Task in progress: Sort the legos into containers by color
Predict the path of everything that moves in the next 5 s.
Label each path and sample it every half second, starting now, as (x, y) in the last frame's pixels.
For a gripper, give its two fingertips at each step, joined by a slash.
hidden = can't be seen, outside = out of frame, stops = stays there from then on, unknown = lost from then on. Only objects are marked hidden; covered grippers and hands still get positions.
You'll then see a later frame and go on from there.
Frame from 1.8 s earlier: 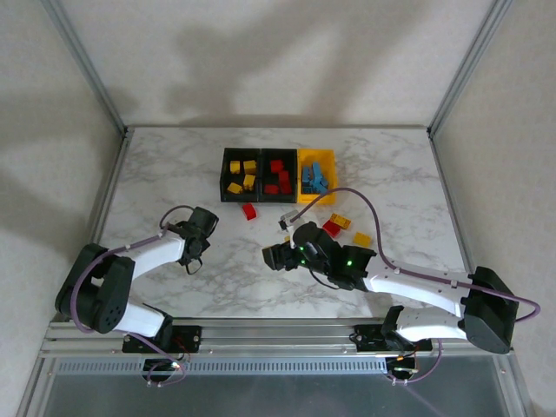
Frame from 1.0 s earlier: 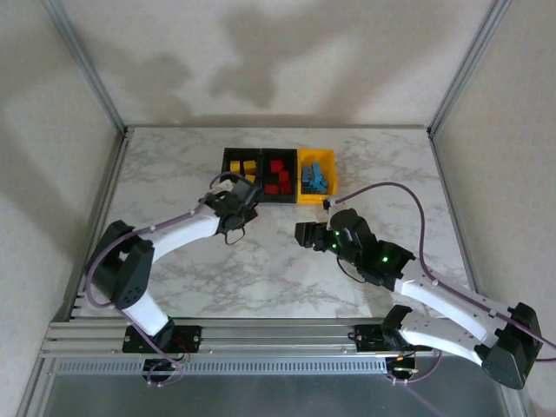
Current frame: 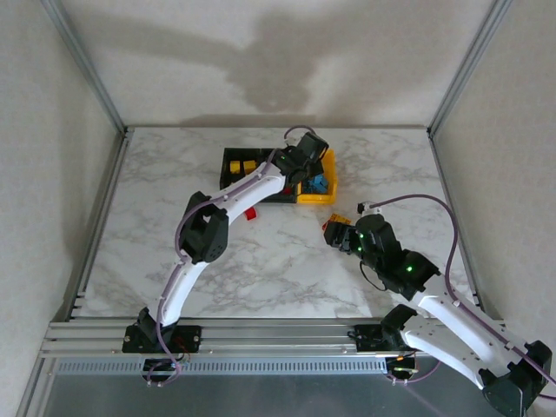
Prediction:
yellow lego brick: hidden hidden hidden hidden (361, 239) (361, 239) hidden hidden hidden hidden (236, 175)
robot's left gripper: (306, 168)/(315, 165) (303, 170)/(318, 166) (300, 176)/(316, 172) (268, 210)/(286, 207) (262, 228)/(278, 227) (258, 229)/(275, 228) (255, 233)/(272, 230) (229, 224)/(245, 215) (201, 216)/(214, 204) (200, 215)/(211, 203) (197, 217)/(209, 205)
robot's right gripper: (330, 226)/(351, 230) (332, 226)/(353, 231) (334, 225)/(356, 231) (342, 220)/(365, 229) (355, 226)/(377, 237) (353, 233)/(373, 243) (355, 237)/(367, 243) (332, 214)/(345, 218) (265, 191)/(279, 191) (232, 172)/(246, 172) (226, 170)/(243, 170)

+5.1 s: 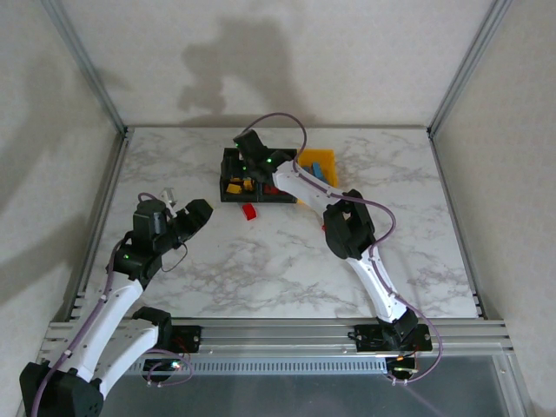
yellow studded lego brick: hidden (341, 221) (341, 221) hidden hidden hidden hidden hidden hidden hidden (237, 177)
robot's left gripper: (197, 217)/(209, 205) (224, 225)/(237, 217) (262, 228)/(278, 226) (270, 230)/(287, 231) (268, 229)/(286, 230) (267, 229)/(285, 230) (253, 224)/(271, 222) (201, 230)/(217, 219) (196, 232)/(212, 220) stops
robot's right gripper: (227, 170)/(244, 170) (268, 182)/(289, 182) (328, 207)/(353, 216) (333, 216)/(357, 227) (330, 215)/(353, 226) (332, 215)/(347, 223) (328, 211)/(343, 217) (273, 182)/(289, 184) (237, 166)/(252, 168) (227, 164)/(244, 166) (227, 164)/(246, 166)

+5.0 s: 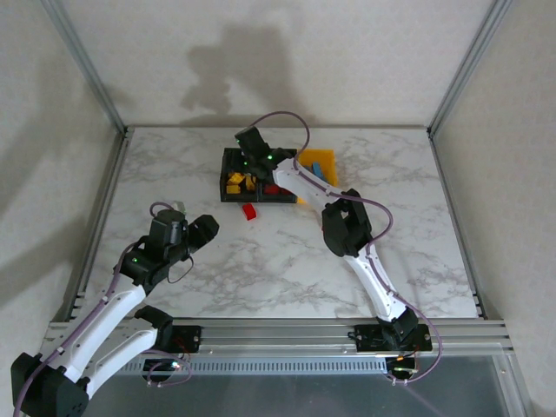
robot's left gripper: (197, 234)/(213, 222) (217, 229)/(232, 220) (258, 228)/(275, 224) (274, 233)/(292, 232) (271, 232)/(289, 230) (271, 232)/(289, 230) (265, 230)/(284, 227) (234, 214)/(251, 207) (223, 212)/(240, 203) (222, 217)/(239, 208) (221, 221)/(238, 212)
robot's right gripper: (228, 164)/(246, 166) (253, 173)/(274, 173) (299, 202)/(320, 203) (326, 219)/(350, 224) (318, 223)/(340, 225) (312, 231)/(331, 232) (315, 230)/(324, 230) (297, 189)/(306, 189) (277, 175)/(286, 175) (268, 175)/(280, 176) (268, 177)/(282, 177)

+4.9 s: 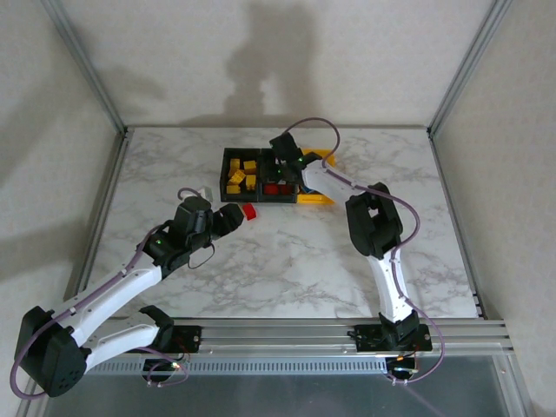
robot's left gripper: (221, 219)/(238, 211) (223, 230)/(239, 221) (238, 224)/(255, 217) (244, 220)/(262, 214) (247, 219)/(263, 214) (248, 219)/(257, 216) (244, 214)/(254, 211) (266, 199)/(277, 197) (276, 184)/(286, 181) (282, 172)/(292, 169) (280, 173)/(293, 169)
robot's right gripper: (267, 175)/(281, 176) (284, 190)/(299, 190) (300, 235)/(314, 231) (304, 239)/(317, 235) (305, 238)/(319, 235) (304, 240)/(318, 237) (301, 240)/(315, 237) (301, 238)/(315, 236) (317, 232)/(332, 234) (321, 230)/(336, 232) (322, 230)/(337, 232)

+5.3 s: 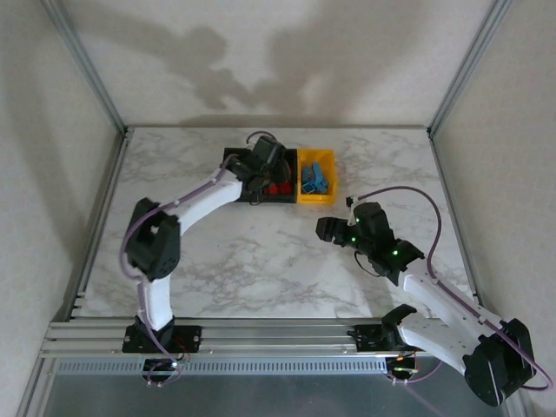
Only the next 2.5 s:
robot's left gripper: (269, 176)/(284, 172) (235, 193)/(260, 185) (178, 194)/(207, 180) (131, 217)/(160, 198) (139, 217)/(168, 201) (146, 207)/(176, 195)
robot's right gripper: (320, 224)/(340, 226) (310, 213)/(337, 215) (336, 181)/(368, 187) (396, 193)/(427, 209) (385, 199)/(416, 210) (380, 199)/(410, 206)

